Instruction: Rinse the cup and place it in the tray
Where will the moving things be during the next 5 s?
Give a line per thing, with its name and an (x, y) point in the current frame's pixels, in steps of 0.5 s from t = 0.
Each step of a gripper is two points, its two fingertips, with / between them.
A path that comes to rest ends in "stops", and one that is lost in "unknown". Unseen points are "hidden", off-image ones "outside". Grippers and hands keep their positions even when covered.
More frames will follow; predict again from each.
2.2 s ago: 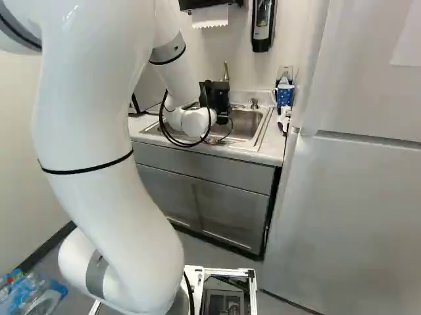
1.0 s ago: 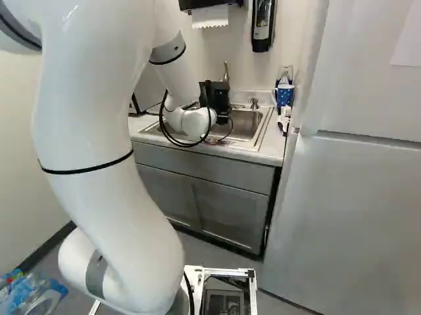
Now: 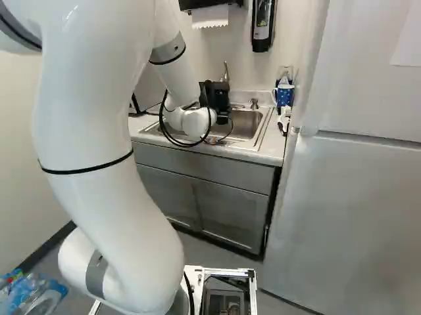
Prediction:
dark cup: (222, 111) (222, 111) (218, 111) (208, 111) (199, 108) (191, 106) (184, 101) (177, 97) (171, 94) stops
black robot gripper: (213, 107)/(230, 108) (213, 107)/(230, 108) (209, 107)/(226, 108) (199, 106)/(216, 107) (190, 104)/(208, 104) (182, 101)/(199, 102) (175, 97)/(192, 97) (167, 93)/(185, 93) (162, 89)/(179, 90) (162, 87)/(179, 93) (164, 86)/(178, 95)

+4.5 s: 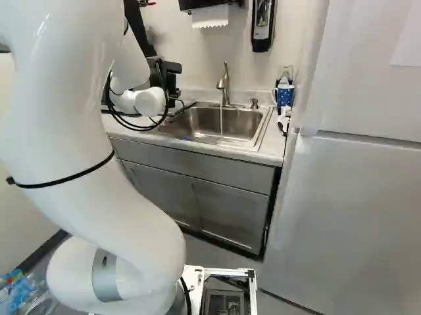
black robot gripper: (162, 87)/(179, 93) (164, 86)/(178, 95) (166, 85)/(178, 97) (168, 84)/(176, 98) (170, 83)/(175, 99) (173, 83)/(173, 100) stops

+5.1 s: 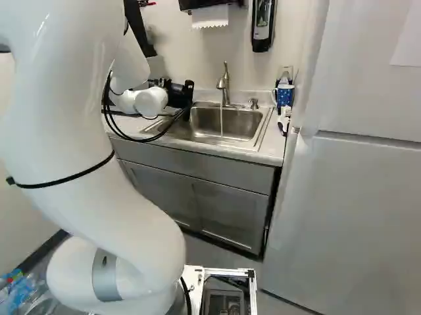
black robot gripper: (176, 83)/(171, 100) (174, 83)/(173, 100) (171, 83)/(175, 100) (169, 83)/(176, 99) (166, 85)/(178, 97) (164, 86)/(179, 95) (163, 87)/(179, 93) (162, 89)/(180, 90) stops

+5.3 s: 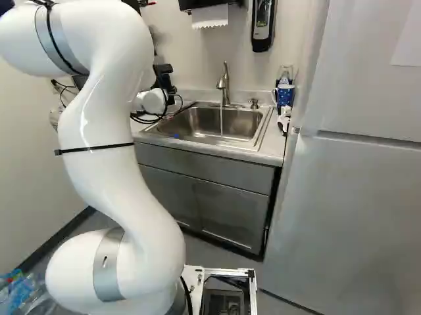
black robot gripper: (159, 89)/(176, 89) (160, 94)/(177, 94) (160, 98)/(179, 98) (158, 97)/(181, 97) (155, 96)/(184, 96) (154, 91)/(183, 91) (153, 86)/(182, 86) (152, 81)/(182, 82) (154, 76)/(184, 76) (158, 70)/(187, 71) (161, 65)/(190, 66)

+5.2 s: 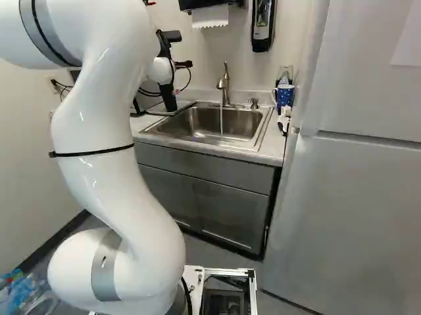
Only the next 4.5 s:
black robot gripper: (162, 63)/(191, 64) (170, 58)/(199, 58) (180, 51)/(208, 52) (190, 49)/(217, 50) (199, 49)/(225, 50) (204, 53)/(229, 54) (205, 56)/(229, 57) (203, 58)/(228, 59) (201, 60)/(226, 61) (199, 60)/(226, 61)

